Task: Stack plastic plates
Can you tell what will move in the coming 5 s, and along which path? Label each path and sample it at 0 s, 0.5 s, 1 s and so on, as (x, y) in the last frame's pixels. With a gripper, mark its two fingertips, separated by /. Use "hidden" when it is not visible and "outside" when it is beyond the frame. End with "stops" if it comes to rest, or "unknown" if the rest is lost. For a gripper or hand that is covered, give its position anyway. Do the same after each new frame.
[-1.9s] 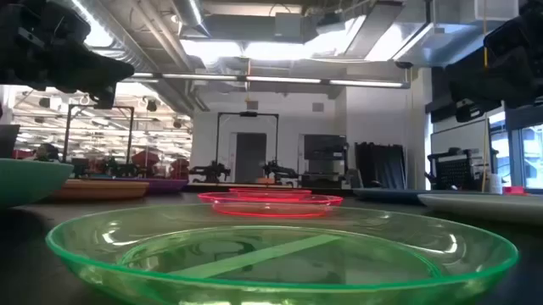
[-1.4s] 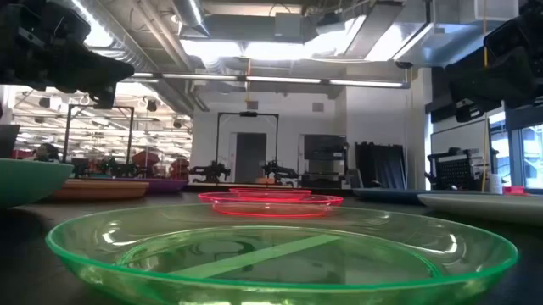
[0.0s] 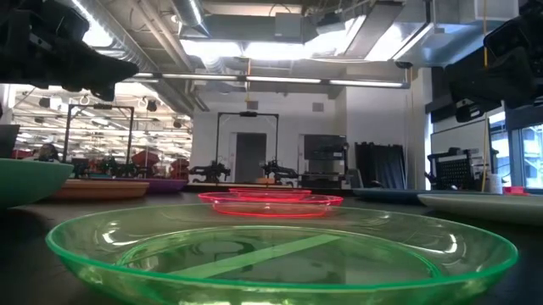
blue plastic plate: (409, 196) (409, 196) (409, 196) (409, 196) (409, 196) (409, 196) (409, 196) (409, 196) (409, 196) (413, 176) (388, 189)
left gripper: (138, 68)/(133, 72) (133, 11)/(129, 17) (159, 28)/(154, 32) (222, 43)/(217, 47) (274, 61)/(269, 65) (324, 73)/(317, 77) (371, 109)/(360, 113) (401, 154)/(385, 157) (404, 180)/(386, 181) (401, 195)/(386, 190) (397, 204)/(381, 194)
right gripper: (444, 71)/(449, 81) (442, 73)/(447, 81) (421, 87)/(425, 91) (418, 93)/(423, 97) (418, 79)/(423, 82) (423, 52)/(427, 55) (430, 16)/(434, 19) (429, 5)/(433, 8) stops

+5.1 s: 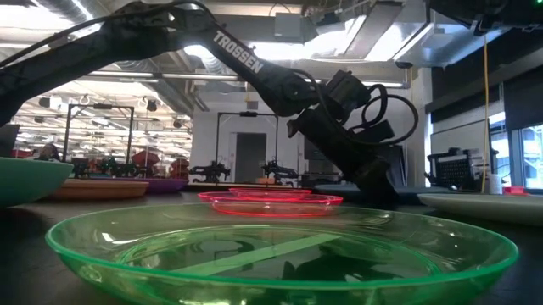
blue plastic plate: (382, 194) (379, 193) (390, 187) (421, 163) (470, 149) (502, 160) (507, 191) (507, 198) stops
left gripper: (396, 206)/(380, 194) (392, 205)/(379, 193) (400, 193)/(391, 184) (433, 158)/(425, 154) (477, 130)/(468, 130) (529, 137)/(518, 137) (536, 138)/(518, 139) (411, 124)/(400, 121) (271, 103)/(266, 98) (183, 112)/(183, 108) (122, 146)/(130, 142)

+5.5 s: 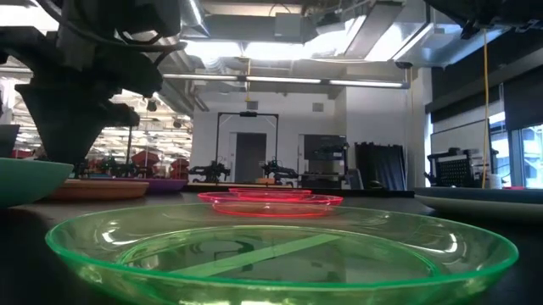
opaque light green plate: (13, 181) (22, 183) (31, 186) (66, 180) (206, 145) (346, 110) (467, 86) (500, 107) (497, 120) (499, 144) (507, 171)
left gripper: (61, 180)/(76, 176) (61, 177)/(74, 174) (61, 175)/(71, 171) (82, 167)/(89, 164) (184, 136)/(187, 135) (287, 106)/(285, 106) (382, 83)/(376, 85) (432, 92)/(426, 93) (432, 101)/(426, 102) (432, 107)/(423, 110) (431, 112)/(420, 117)

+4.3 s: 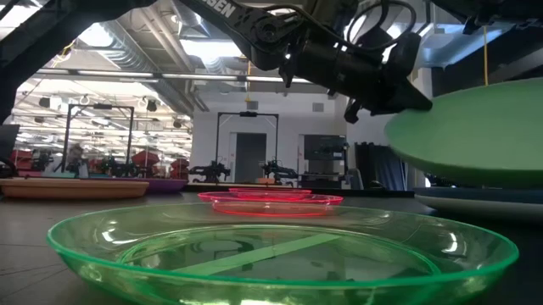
opaque light green plate: (495, 133) (504, 160) (509, 176) stops
purple plastic plate: (139, 186) (139, 186) (139, 186) (139, 186) (139, 186) (139, 186) (139, 186) (146, 181) (158, 173) (169, 165) (235, 146)
left gripper: (432, 105)/(424, 107) (431, 110)/(421, 114) (402, 101)/(392, 108) (310, 76)/(303, 83) (217, 83)/(215, 85) (171, 135)/(174, 132) (152, 168)/(157, 165) (157, 172)/(163, 169) (168, 169)/(173, 165) (179, 165)/(183, 161) (236, 145)/(236, 142)
right gripper: (423, 0)/(427, 3) (423, 0)/(427, 3) (422, 1)/(426, 4) (410, 2)/(414, 5) (378, 22)/(383, 25) (360, 62)/(365, 66) (356, 76)/(361, 80) (354, 71)/(359, 75) (352, 62)/(357, 65) (351, 53)/(355, 56) outside

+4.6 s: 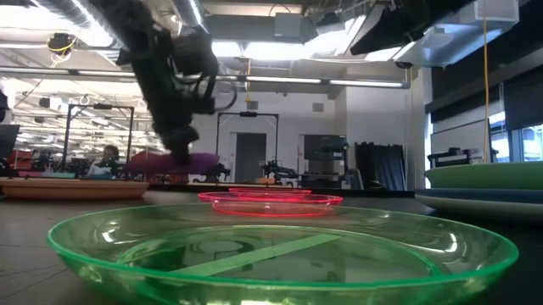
purple plastic plate: (171, 164) (251, 141) (331, 119) (404, 110) (467, 119) (502, 139) (499, 160) hidden hidden hidden hidden
left gripper: (182, 164)/(185, 160) (249, 140)/(249, 137) (317, 115)/(314, 114) (393, 103)/(387, 103) (482, 109)/(473, 109) (516, 111)/(507, 114) (419, 93)/(411, 97) (273, 88)/(270, 88) (167, 136)/(170, 134) (109, 178)/(115, 174) (104, 191)/(110, 183)

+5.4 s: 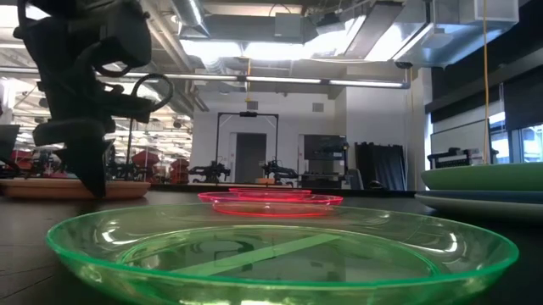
orange plastic plate: (75, 189) (165, 141) (255, 93) (346, 84) (452, 74) (498, 110) (502, 136) hidden hidden hidden hidden
left gripper: (100, 197)/(104, 188) (165, 136)/(166, 130) (231, 75)/(228, 72) (323, 76)/(318, 74) (438, 81)/(431, 81) (506, 114)/(498, 114) (517, 134)/(508, 136) (497, 128)/(487, 133) (384, 123)/(377, 125) (271, 119)/(266, 116) (255, 180)/(253, 175)

